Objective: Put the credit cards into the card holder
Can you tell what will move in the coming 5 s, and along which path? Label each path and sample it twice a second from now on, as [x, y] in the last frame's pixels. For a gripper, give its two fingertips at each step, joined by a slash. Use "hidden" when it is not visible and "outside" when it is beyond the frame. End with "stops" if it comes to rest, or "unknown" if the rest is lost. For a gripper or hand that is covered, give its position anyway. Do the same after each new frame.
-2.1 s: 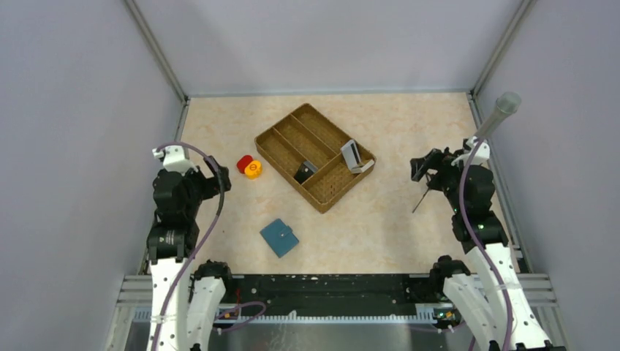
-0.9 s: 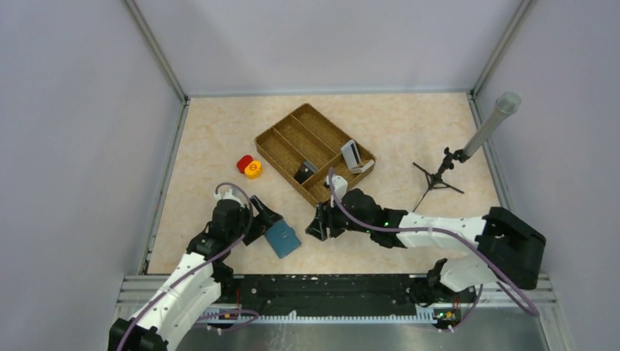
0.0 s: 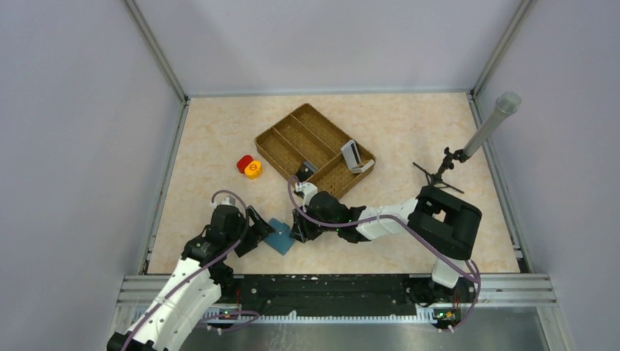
blue card holder: [278, 237] [281, 236] [284, 236] [288, 232] [291, 230] [293, 224] [297, 223] [300, 233] [300, 238] [302, 241] [303, 235]
robot's left gripper: [257, 244]/[274, 230] [271, 233]/[281, 224] [267, 233]/[278, 223] [277, 227]/[284, 221] [285, 226]/[289, 224] [288, 229]/[288, 229] [296, 221]/[296, 221] [300, 229]/[300, 229] stops
robot's right gripper: [290, 235]/[296, 231] [292, 247]/[296, 244] [294, 239]/[301, 237] [295, 235]/[299, 234] [299, 236]/[301, 236] [302, 238]/[306, 236] [311, 224]/[318, 214] [310, 241]/[313, 232] [305, 244]/[305, 242] [306, 256]/[306, 256] [307, 238]/[320, 227]

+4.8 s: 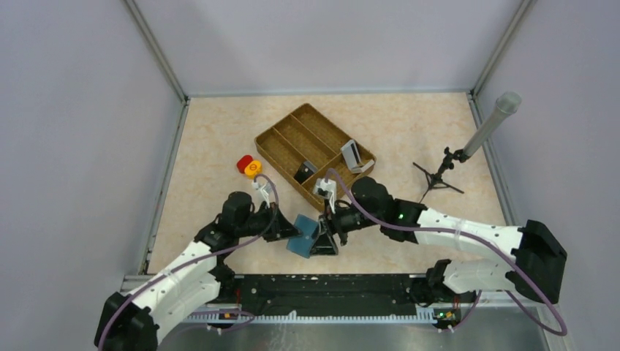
robot's left gripper: [301, 232]/[301, 232] [298, 230]/[298, 230] [300, 229]/[300, 229] [298, 232]/[298, 232] [289, 238]/[304, 230] [285, 234]/[307, 230] [294, 237]/[317, 237] stops
robot's right gripper: [307, 251]/[311, 237] [323, 242]/[336, 239] [325, 239]/[328, 239] [319, 235]/[324, 234] [319, 236]/[319, 236] [320, 232]/[320, 232] stops

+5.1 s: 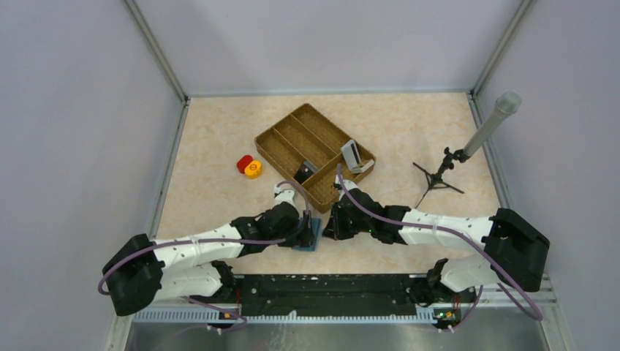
blue card holder: [307, 234] [308, 228] [310, 225] [311, 223] [311, 222] [315, 225] [323, 230] [326, 231] [326, 232] [324, 230] [321, 228]
robot's left gripper: [288, 236]/[313, 237] [283, 233]/[308, 234] [280, 230]/[306, 231] [277, 225]/[304, 226] [273, 219]/[301, 221] [274, 215]/[301, 219] [288, 219]/[314, 225] [292, 223]/[317, 229] [299, 224]/[320, 229] [288, 223]/[310, 225] [287, 225]/[308, 225]
robot's right gripper: [324, 233]/[324, 233] [324, 233]/[324, 233] [324, 233]/[325, 233] [324, 233]/[325, 233] [325, 234]/[325, 233] [339, 239]/[340, 239] [347, 241]/[347, 241] [349, 241]/[349, 241] stops

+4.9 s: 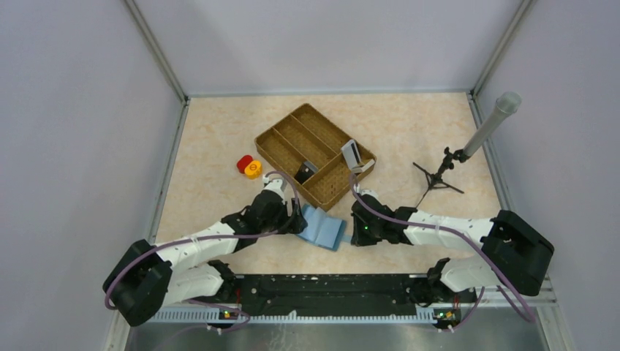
blue card holder: [321, 228] [321, 230] [322, 232] [323, 234] [324, 234] [324, 234] [321, 235] [321, 236] [320, 234] [317, 230] [308, 225]
robot's left gripper: [285, 223]/[306, 224] [290, 230]/[309, 229] [287, 232]/[307, 229] [287, 234]/[306, 231] [288, 235]/[307, 233] [288, 235]/[307, 233] [281, 237]/[303, 233] [282, 229]/[301, 228] [301, 227]/[305, 228] [302, 225]/[302, 225] [291, 224]/[291, 224]
robot's right gripper: [353, 241]/[354, 241] [355, 249]/[355, 248] [358, 245]/[358, 245] [346, 233]/[357, 232] [329, 226]/[335, 225] [315, 236]/[318, 235] [309, 239]/[312, 238] [309, 239]/[313, 238] [312, 239]/[318, 238] [331, 191]/[351, 184] [352, 155]/[374, 153]

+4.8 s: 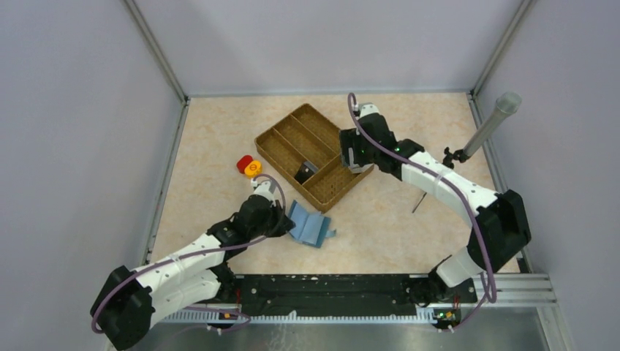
blue card holder: [309, 225] [307, 224] [306, 224] [306, 225] [305, 226] [305, 226] [305, 226] [305, 226] [308, 228] [314, 234] [329, 244]
gold credit card with black stripe: [366, 166] hidden hidden hidden hidden hidden [368, 162] [369, 159] [376, 152] [369, 165] [338, 222]
robot's left gripper: [293, 224]/[293, 224] [290, 224]/[290, 224] [289, 224]/[290, 224] [289, 224]/[289, 224] [288, 225]/[288, 225] [288, 225]/[288, 225] [288, 225]/[288, 225] [288, 226]/[288, 226] [288, 226]/[288, 226] [297, 235]/[297, 235] [311, 242]/[312, 242]
robot's right gripper: [343, 156]/[367, 152] [359, 158]/[381, 161] [360, 164]/[381, 168] [363, 165]/[381, 170] [366, 165]/[381, 169] [370, 164]/[379, 166] [373, 164]/[378, 165] [374, 160]/[375, 161] [377, 152]/[377, 152] [379, 156]/[379, 156] [344, 220]/[344, 220]

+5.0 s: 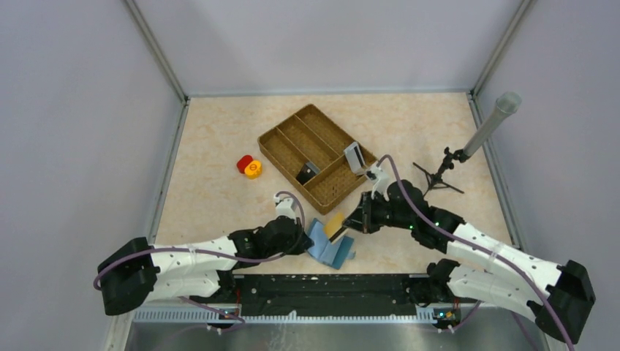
gold credit card with black stripe: [336, 227] [328, 233] [338, 258] [336, 254] [334, 252] [331, 252] [328, 251] [325, 250] [322, 249] [323, 249] [328, 252]
robot's right gripper: [343, 222]/[343, 222] [335, 229]/[335, 229] [346, 252]/[346, 252] [347, 247]/[347, 247] [345, 247]/[345, 247] [341, 247]/[341, 247] [337, 246]/[337, 246] [332, 243]/[332, 243] [329, 242]/[329, 242] [327, 240]/[327, 240] [334, 228]/[343, 228]

